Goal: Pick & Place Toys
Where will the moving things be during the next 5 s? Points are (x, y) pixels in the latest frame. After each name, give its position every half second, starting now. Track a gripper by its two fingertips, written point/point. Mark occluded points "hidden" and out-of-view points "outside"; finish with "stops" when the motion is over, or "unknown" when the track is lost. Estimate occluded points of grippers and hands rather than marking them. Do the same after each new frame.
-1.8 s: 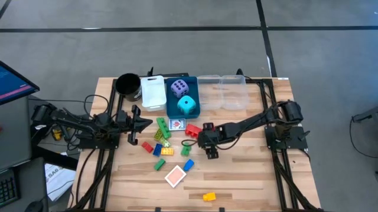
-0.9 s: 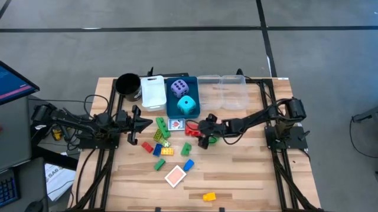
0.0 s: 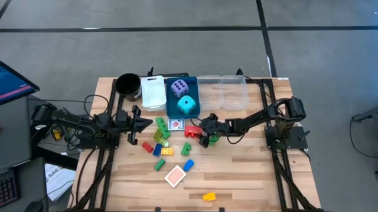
large red block: (193, 132) (193, 131) (193, 131) (194, 131) (194, 131) (195, 129) (198, 124) (201, 118) (215, 95) (215, 85) (211, 88)
robot's right gripper: (195, 135)/(199, 125) (197, 138)/(201, 127) (199, 138)/(204, 127) (197, 137)/(201, 126) (198, 137)/(201, 126) (198, 136)/(201, 127) (197, 138)/(200, 129) (206, 125)/(210, 115) (220, 98)/(228, 91) (211, 93)/(219, 87) (210, 91)/(217, 85)

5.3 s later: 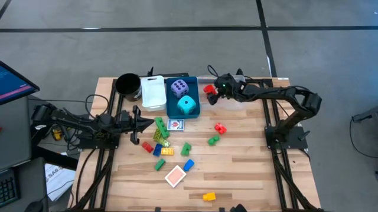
robot's left gripper: (154, 121)/(154, 121) (154, 121)/(154, 121) (153, 119)/(153, 119) (149, 116)/(149, 116) stops
robot's right gripper: (207, 93)/(216, 86) (207, 106)/(216, 96) (213, 125)/(223, 116) (216, 131)/(226, 122) (219, 129)/(229, 120) (217, 134)/(226, 127) (219, 132)/(228, 125) (219, 133)/(228, 125) (218, 132)/(227, 124) (220, 131)/(228, 124) (220, 130)/(224, 125)

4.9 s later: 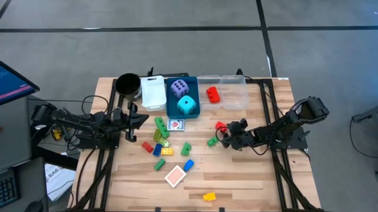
small red block: (221, 127) (217, 128) (213, 131) (212, 134) (212, 134) (205, 139) (201, 141) (202, 142) (203, 144) (203, 144) (206, 141)
small green block: (213, 141) (213, 141) (212, 143) (212, 144) (212, 144) (201, 150) (195, 152) (197, 154) (200, 157) (200, 157) (204, 169)
robot's right gripper: (220, 130)/(226, 125) (220, 128)/(220, 128) (217, 132)/(222, 127) (214, 135)/(219, 128) (215, 136)/(220, 129) (203, 143)/(207, 135) (195, 144)/(199, 136) (198, 149)/(201, 141) (200, 149)/(203, 141) (199, 148)/(203, 140) (200, 146)/(203, 138)

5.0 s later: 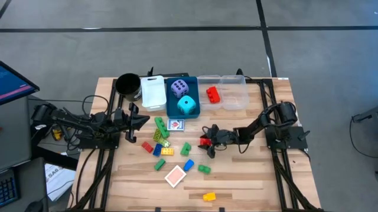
small red block: (206, 141) (206, 141) (206, 141) (209, 135) (222, 102) (214, 92) (207, 95) (206, 102) stops
robot's left gripper: (150, 117)/(150, 117) (150, 117)/(150, 117) (150, 117)/(150, 117) (150, 117)/(150, 117) (150, 117)/(150, 117) (151, 118)/(151, 118) (153, 119)/(153, 119) (151, 117)/(151, 117) (150, 116)/(150, 116) (157, 124)/(157, 124) (160, 125)/(160, 125)
robot's right gripper: (200, 146)/(203, 138) (202, 147)/(204, 140) (203, 144)/(205, 138) (204, 137)/(207, 131) (214, 102)/(219, 98) (206, 93)/(211, 89) (199, 90)/(205, 84) (210, 102)/(216, 94) (231, 143)/(232, 132) (224, 162)/(226, 150) (212, 170)/(215, 158)

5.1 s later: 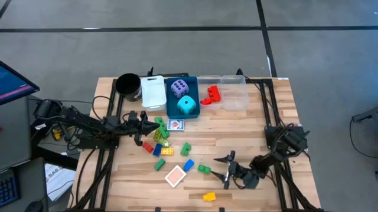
small green block: (204, 169) (204, 169) (203, 170) (202, 170) (205, 168) (208, 145) (209, 113) (213, 94) (210, 91) (205, 90) (204, 91)
robot's left gripper: (160, 125)/(160, 125) (157, 122)/(157, 122) (158, 123)/(158, 124) (157, 128)/(157, 128) (157, 129)/(157, 129) (158, 129)/(158, 130) (158, 129)/(158, 129) (159, 130)/(159, 130) (159, 130)/(159, 130) (159, 130)/(159, 130) (161, 132)/(160, 133)
robot's right gripper: (210, 171)/(213, 159) (206, 176)/(209, 165) (199, 178)/(201, 166) (198, 173)/(199, 169) (200, 172)/(201, 167) (202, 146)/(203, 142) (203, 111)/(206, 107) (207, 92)/(210, 89) (206, 93)/(210, 88) (199, 107)/(203, 99) (199, 138)/(201, 127)

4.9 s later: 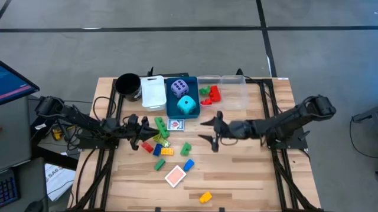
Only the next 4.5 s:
robot's left gripper: (159, 132)/(159, 133) (168, 132)/(168, 138) (169, 123)/(171, 130) (165, 125)/(167, 134) (169, 127)/(170, 135) (171, 126)/(172, 133) (171, 128)/(171, 135) stops
robot's right gripper: (198, 135)/(200, 125) (201, 143)/(204, 132) (204, 140)/(207, 130) (203, 136)/(207, 126) (207, 161)/(204, 150) (215, 189)/(209, 179) (212, 195)/(207, 184) (212, 200)/(206, 190) (213, 199)/(208, 188) (210, 202)/(205, 191)

